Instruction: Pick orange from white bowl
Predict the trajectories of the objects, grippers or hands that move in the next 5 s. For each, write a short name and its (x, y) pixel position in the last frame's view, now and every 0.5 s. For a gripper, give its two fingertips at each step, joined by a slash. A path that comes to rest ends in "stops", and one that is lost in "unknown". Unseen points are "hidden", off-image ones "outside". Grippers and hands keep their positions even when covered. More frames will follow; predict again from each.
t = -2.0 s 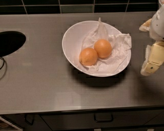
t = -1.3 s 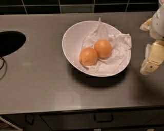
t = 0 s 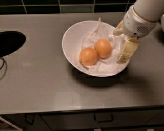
robot gripper: (114, 34)/(120, 62) (108, 32)/(115, 59) (109, 25)/(119, 64) (105, 23)/(117, 61) (96, 21)/(115, 55) (90, 18)/(111, 51) (88, 17)/(108, 50) (89, 20)/(108, 50) (90, 25)/(106, 50) (92, 27)/(107, 51) (93, 30)/(107, 53)

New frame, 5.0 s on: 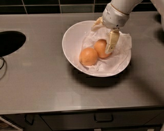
robot gripper: (93, 30)/(107, 53) (93, 33)/(108, 54) (94, 35)/(107, 56) (94, 37)/(107, 57) (94, 39)/(107, 58) (95, 40)/(107, 58) (96, 41)/(108, 59) (97, 41)/(108, 59) (96, 42)/(108, 60) (96, 43)/(106, 59) (97, 44)/(106, 60)

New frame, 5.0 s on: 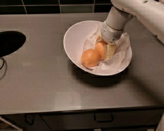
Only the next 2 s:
orange: (103, 50) (104, 49) (105, 47) (107, 43) (108, 40)
white paper towel: (106, 49) (106, 48) (106, 46) (107, 44) (108, 42)
robot gripper: (97, 44)/(106, 60) (98, 42)/(108, 59) (98, 39)/(108, 56) (99, 35)/(110, 53) (101, 32)/(112, 51)

